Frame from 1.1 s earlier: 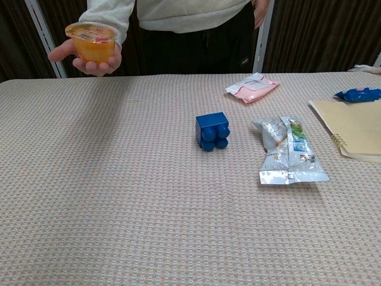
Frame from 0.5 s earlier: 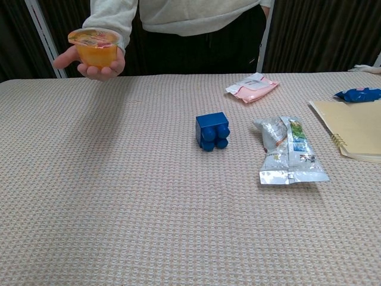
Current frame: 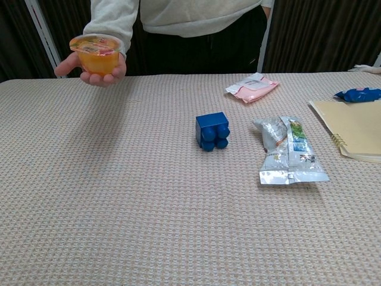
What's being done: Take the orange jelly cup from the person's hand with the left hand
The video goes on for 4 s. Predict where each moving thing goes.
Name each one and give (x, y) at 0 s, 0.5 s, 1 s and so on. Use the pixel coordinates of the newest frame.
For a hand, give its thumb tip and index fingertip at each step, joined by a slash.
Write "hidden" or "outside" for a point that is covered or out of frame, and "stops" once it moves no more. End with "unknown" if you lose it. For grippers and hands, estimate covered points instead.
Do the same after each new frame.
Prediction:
orange jelly cup: (97, 54) (96, 57) (95, 60) (93, 59) (111, 54) (96, 35) (16, 81) (8, 157) (40, 170)
left robot hand: outside outside (87, 70)/(114, 31) (99, 76)/(118, 45) (124, 68)/(134, 34) (111, 53)/(118, 21) (26, 102)/(49, 75) (4, 178)/(32, 146) (3, 201)/(47, 140)
person's outstretched hand: (57, 73)/(85, 77) (55, 78)/(82, 82) (52, 82)/(80, 88) (51, 80)/(83, 89) (66, 86)/(107, 94) (73, 91)/(109, 101) (71, 86)/(106, 96) (70, 82)/(104, 92) (69, 79)/(104, 88)

